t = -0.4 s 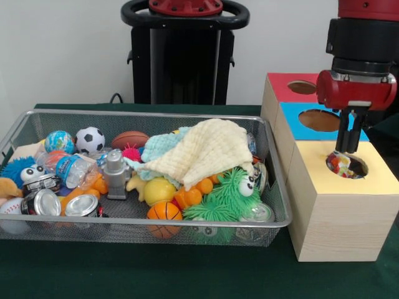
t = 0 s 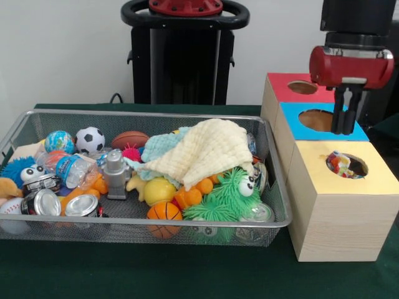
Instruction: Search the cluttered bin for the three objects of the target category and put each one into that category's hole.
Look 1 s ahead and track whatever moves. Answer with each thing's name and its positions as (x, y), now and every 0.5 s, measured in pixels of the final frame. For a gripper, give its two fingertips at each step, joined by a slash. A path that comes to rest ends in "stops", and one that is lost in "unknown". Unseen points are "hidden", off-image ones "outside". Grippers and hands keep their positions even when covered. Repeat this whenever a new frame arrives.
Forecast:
gripper: (334, 127)/(334, 127) (280, 78)/(280, 78) (230, 31)/(230, 31)

